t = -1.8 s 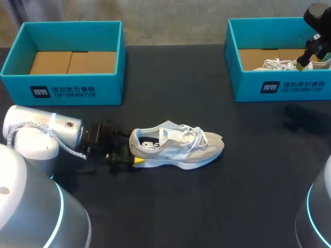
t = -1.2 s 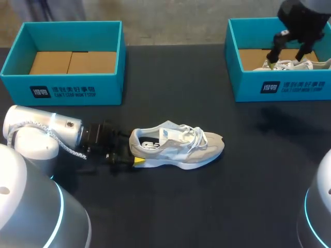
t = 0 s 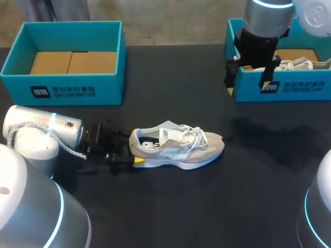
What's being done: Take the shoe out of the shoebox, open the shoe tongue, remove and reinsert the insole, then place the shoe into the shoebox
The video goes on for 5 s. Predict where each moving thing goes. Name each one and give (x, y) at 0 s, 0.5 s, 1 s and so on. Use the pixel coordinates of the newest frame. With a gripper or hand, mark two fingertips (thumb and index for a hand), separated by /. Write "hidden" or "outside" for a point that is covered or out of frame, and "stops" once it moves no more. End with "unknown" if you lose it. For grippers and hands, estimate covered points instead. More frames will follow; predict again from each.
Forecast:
robot's right gripper: (232, 93)/(259, 88) (222, 93)/(250, 89) (195, 103)/(224, 99) (169, 115)/(198, 111) (153, 126)/(181, 120) (153, 137)/(180, 132) (154, 135)/(181, 131) (158, 139)/(184, 135) (158, 144)/(182, 138) (161, 149)/(185, 143) (165, 143)/(189, 136)

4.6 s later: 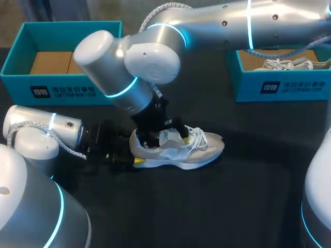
robot's right gripper: (162, 150)/(186, 143) (166, 142)/(189, 135) (180, 137)/(186, 136) (202, 130)/(202, 130) (213, 133)/(221, 131) (210, 137)/(236, 131) (206, 132)/(232, 125) (193, 122)/(219, 110) (183, 117)/(204, 99) (167, 114)/(183, 93) (158, 120)/(170, 96)

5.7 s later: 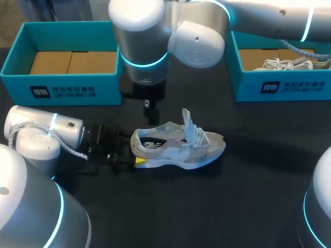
robot's right gripper: (157, 123)/(160, 98) (153, 124)/(154, 111) (155, 130)/(155, 129) (156, 130)/(156, 130) (163, 139)/(163, 139) (167, 143)/(167, 143) (166, 144)/(167, 135) (167, 148)/(168, 139) (167, 152)/(168, 143) (169, 151)/(169, 150) (171, 150)/(171, 150)

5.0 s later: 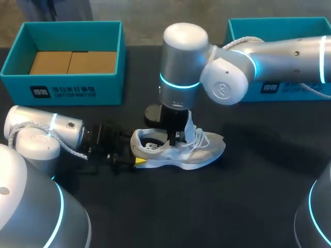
black insole with white logo: (179, 148) (179, 144) (178, 139) (175, 135) (164, 132) (158, 130) stops
robot's right gripper: (171, 150)/(171, 150) (173, 138)/(173, 138) (177, 132)/(177, 132) (173, 126)/(173, 125) (163, 126)/(163, 126) (156, 123)/(156, 123) (153, 127)/(154, 119) (153, 129)/(153, 123) (150, 134)/(150, 128) (151, 131)/(151, 125) (150, 131)/(150, 128)

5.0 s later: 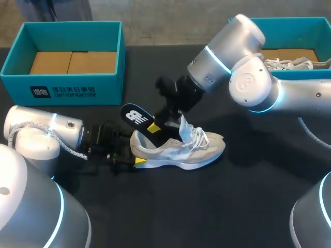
black insole with white logo: (156, 129) (152, 122) (149, 115) (147, 112) (146, 107) (144, 96) (145, 81) (149, 68) (151, 62) (152, 63) (153, 64)
human hand: outside outside outside outside outside outside outside outside (97, 75)/(114, 82) (137, 99)/(154, 102) (132, 93)/(150, 96)
robot's right gripper: (150, 131)/(150, 128) (148, 125)/(148, 124) (139, 107)/(139, 106) (139, 108)/(139, 107) (138, 106)/(138, 105) (135, 92)/(135, 91) (135, 76)/(135, 76) (141, 59)/(141, 59) (142, 55)/(142, 54) (144, 58)/(144, 58) (144, 58)/(144, 57)

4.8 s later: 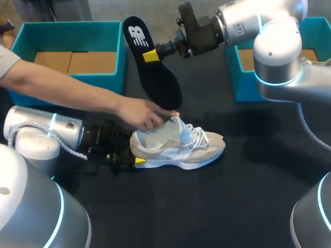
black insole with white logo: (153, 64) (153, 64) (157, 59) (163, 56) (168, 56) (175, 54) (186, 55) (191, 64) (195, 71) (201, 74) (205, 83)
human hand: (160, 114)/(178, 114) (89, 61)/(107, 68) outside outside outside outside outside outside outside outside outside
robot's right gripper: (144, 58)/(144, 57) (144, 58)/(144, 58) (148, 51)/(148, 51) (153, 48)/(153, 48) (157, 49)/(157, 49) (162, 46)/(162, 46) (178, 46)/(178, 46) (182, 53)/(182, 53) (184, 63)/(184, 63) (189, 60)/(189, 60) (198, 70)/(198, 70)

